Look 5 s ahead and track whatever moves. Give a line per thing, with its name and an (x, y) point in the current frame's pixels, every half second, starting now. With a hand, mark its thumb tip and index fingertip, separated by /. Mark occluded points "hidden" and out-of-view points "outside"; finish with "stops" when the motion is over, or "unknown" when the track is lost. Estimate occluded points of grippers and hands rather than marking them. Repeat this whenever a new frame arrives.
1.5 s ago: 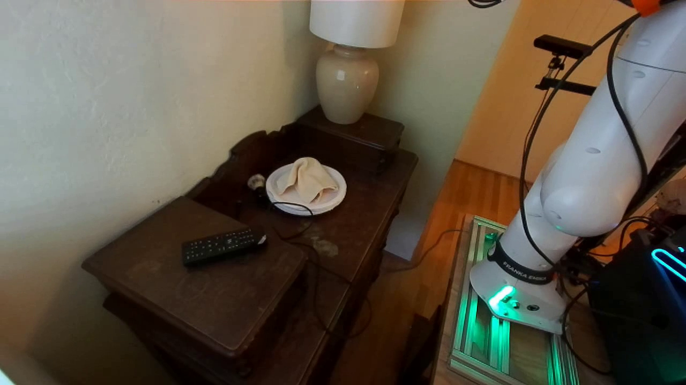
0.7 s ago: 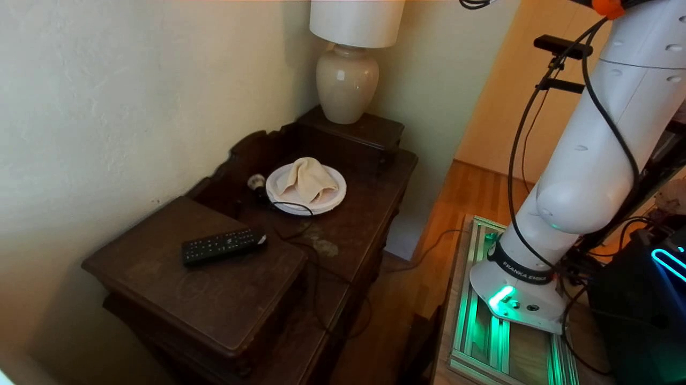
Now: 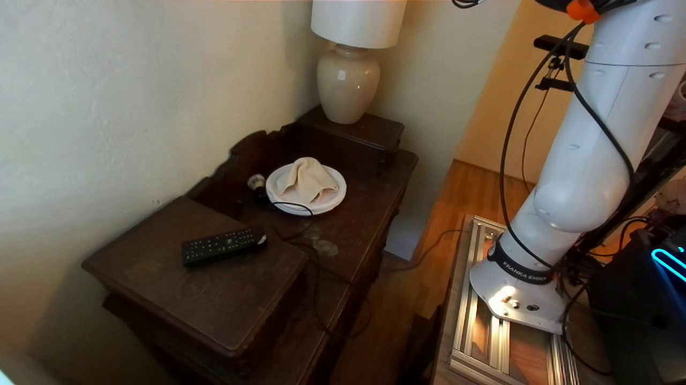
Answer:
human hand: (683, 89)/(672, 102) (679, 87)/(665, 98) (677, 84)/(662, 95) (677, 80)/(661, 91) (679, 75)/(663, 86) (680, 71)/(664, 82) (679, 69)/(662, 80) (678, 70)/(661, 83) (679, 74)/(662, 86) outside outside

